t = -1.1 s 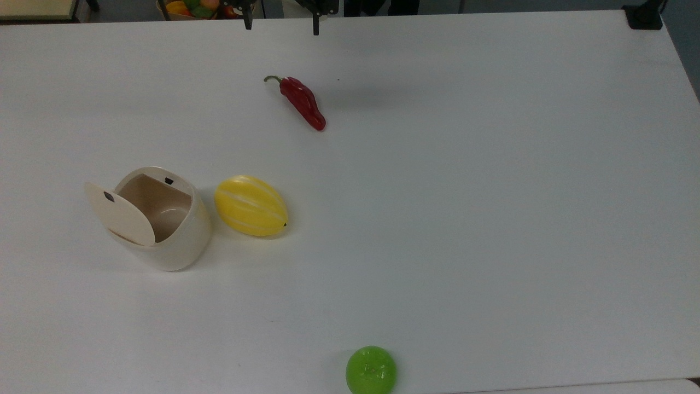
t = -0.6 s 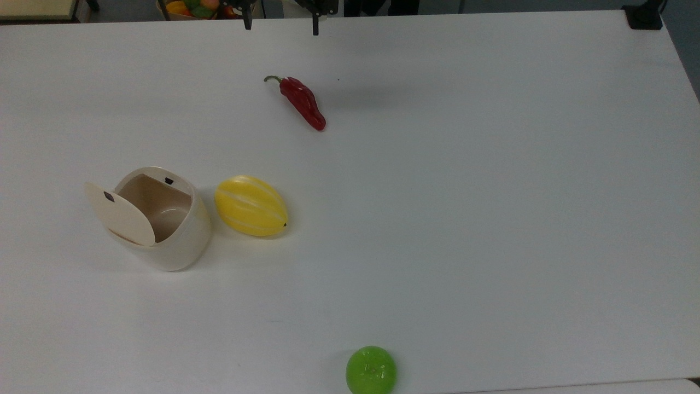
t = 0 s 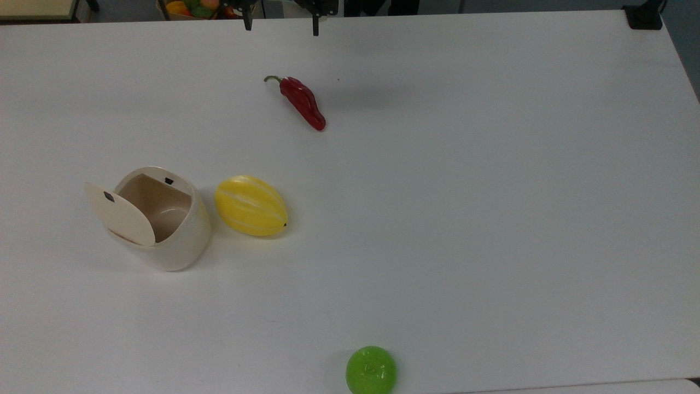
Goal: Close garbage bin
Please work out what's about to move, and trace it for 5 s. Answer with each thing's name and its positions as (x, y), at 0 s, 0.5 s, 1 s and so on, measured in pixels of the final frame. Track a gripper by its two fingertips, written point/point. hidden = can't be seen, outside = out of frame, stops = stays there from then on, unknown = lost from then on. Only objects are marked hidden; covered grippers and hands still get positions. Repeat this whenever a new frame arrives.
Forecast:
cream garbage bin lid: (120, 213) (120, 213) (120, 213) (120, 213) (120, 213) (120, 213) (120, 213) (120, 213) (123, 212) (129, 208) (138, 205)
gripper: (253, 27)/(314, 32) (263, 35)/(305, 36) (284, 38)/(285, 38) (264, 55)/(265, 55) (175, 113)/(176, 113) (98, 163)/(98, 164) (60, 192)/(60, 192) (68, 199)/(68, 199) (92, 194)/(92, 195) (115, 187)/(115, 187) (140, 180)/(140, 180)

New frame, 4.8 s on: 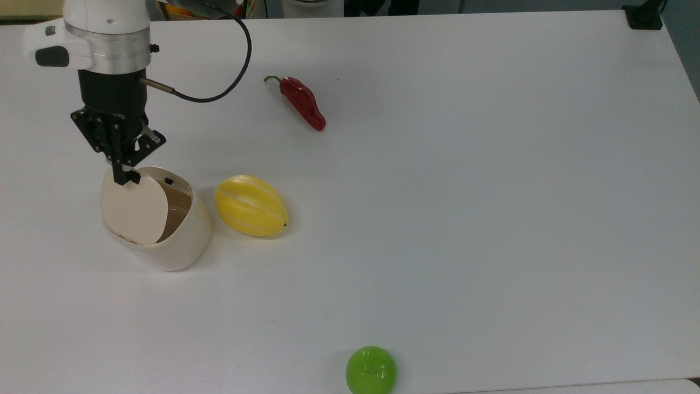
cream garbage bin lid: (135, 206) (142, 204) (144, 204) (147, 205) stops
gripper: (123, 181)/(123, 181) (151, 181)/(152, 181) (156, 182)/(157, 182) (160, 185)/(161, 185) (163, 188)/(164, 189) (164, 189)/(164, 189) (164, 189)/(164, 189) (164, 189)/(164, 189) (163, 189)/(164, 189) (157, 181)/(157, 181) (185, 128)/(185, 128)

